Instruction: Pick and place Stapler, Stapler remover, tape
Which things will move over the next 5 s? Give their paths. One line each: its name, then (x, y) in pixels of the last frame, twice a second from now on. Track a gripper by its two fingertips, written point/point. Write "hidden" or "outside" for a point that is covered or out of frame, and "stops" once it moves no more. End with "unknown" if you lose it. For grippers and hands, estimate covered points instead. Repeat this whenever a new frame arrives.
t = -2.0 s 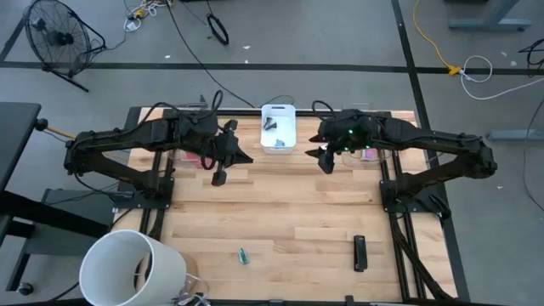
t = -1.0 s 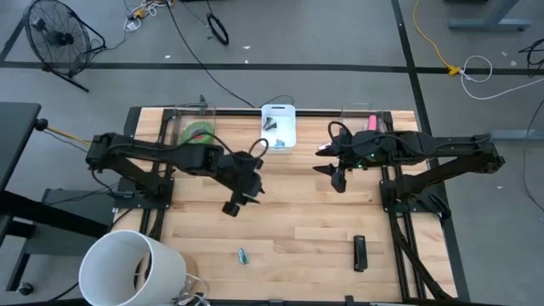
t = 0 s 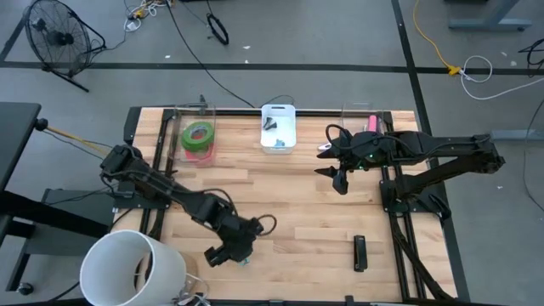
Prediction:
robot's left gripper: (251, 252)/(238, 261) (250, 258)/(238, 267) (250, 257)/(238, 265) (250, 255)/(238, 263) (248, 257)/(241, 262) (246, 258)/(242, 261) (254, 254)/(249, 258) (267, 229)/(262, 233) (274, 204)/(270, 209) (275, 165)/(272, 170) (270, 129)/(268, 135)
robot's right gripper: (315, 171)/(318, 157) (316, 172)/(318, 159) (316, 172)/(318, 159) (316, 172)/(318, 159) (316, 172)/(318, 159) (316, 172)/(318, 159) (316, 172)/(318, 159) (318, 166)/(320, 152) (327, 157)/(330, 143) stops

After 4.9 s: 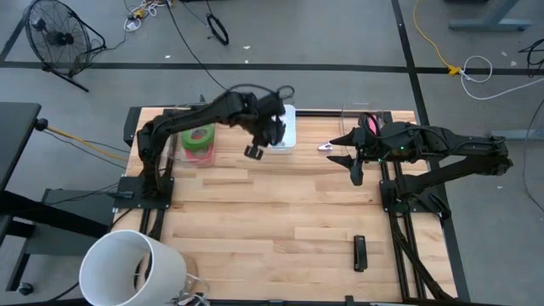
teal staple remover: hidden hidden (276, 106) (276, 109) hidden (279, 119) hidden hidden hidden hidden (284, 133)
robot's left gripper: (273, 137)/(271, 143) (266, 111)/(267, 116) (270, 104)/(272, 109) (271, 112)/(272, 117) (275, 120)/(276, 124) (278, 117)/(280, 121) (278, 121)/(280, 125) (277, 128)/(279, 131) (276, 127)/(280, 132) stops

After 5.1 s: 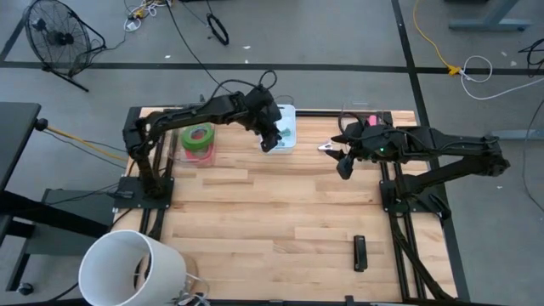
robot's left gripper: (279, 132)/(281, 138) (282, 143)/(282, 145) (285, 153)/(285, 154) (285, 155)/(285, 156) (285, 151)/(285, 153) (284, 151)/(285, 152) (284, 149)/(284, 150) (284, 149)/(284, 150) (284, 148)/(284, 149) stops
robot's right gripper: (326, 151)/(332, 140) (329, 149)/(335, 138) (326, 153)/(331, 140) (325, 152)/(329, 140) (324, 154)/(327, 139) (323, 148)/(324, 132) (324, 148)/(323, 132) (324, 149)/(323, 133) (324, 153)/(323, 138) (325, 156)/(324, 142) (325, 152)/(325, 145)

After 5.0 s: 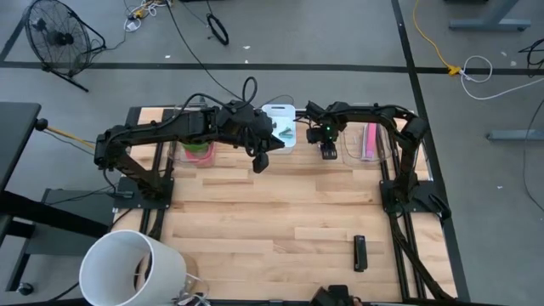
pale pink staple remover: (326, 147) hidden hidden hidden (288, 122) (283, 123) (277, 123) (271, 123) (272, 132) stops
robot's left gripper: (283, 144)/(284, 146) (283, 144)/(284, 145) (277, 144)/(277, 145) (259, 144)/(260, 145) (254, 141)/(254, 141) (254, 141)/(254, 141) (254, 141)/(254, 142) (239, 150)/(239, 151) (239, 149)/(239, 149) (226, 131)/(226, 132) (221, 129)/(221, 129)
robot's right gripper: (325, 152)/(325, 145) (326, 150)/(325, 147) (326, 146)/(326, 142) (313, 139)/(313, 136) (292, 129)/(293, 125) (283, 115)/(284, 111) (280, 120)/(282, 117) (276, 125)/(277, 122) (273, 123)/(276, 116) (271, 125)/(276, 114) (279, 141)/(281, 128)

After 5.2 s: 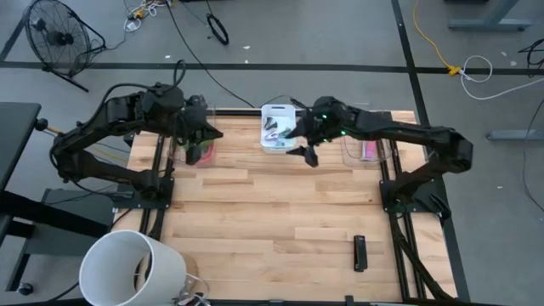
robot's left gripper: (222, 135)/(222, 135) (203, 139)/(203, 139) (192, 133)/(192, 133) stops
robot's right gripper: (287, 152)/(286, 138) (310, 162)/(308, 146) (326, 191)/(319, 174) (340, 220)/(328, 204) (352, 232)/(337, 218) (373, 254)/(355, 242) (393, 274)/(374, 265) (390, 274)/(372, 271) (385, 265)/(369, 266) (373, 255)/(358, 254) (367, 250)/(353, 247)

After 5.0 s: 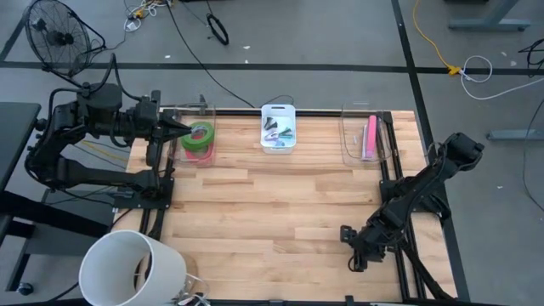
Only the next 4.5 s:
black stapler: (360, 253) (360, 254) (360, 257) (341, 259) (320, 252) (300, 213) (296, 176) (309, 149) (331, 128) (351, 124)
robot's right gripper: (367, 250)/(353, 247) (365, 249)/(357, 248) (365, 252)/(359, 250) (354, 264)/(347, 261) (326, 249)/(320, 243) (308, 215)/(304, 208) (301, 180)/(302, 174) (313, 154)/(315, 148) (333, 136)/(337, 132) (353, 125)/(358, 123)

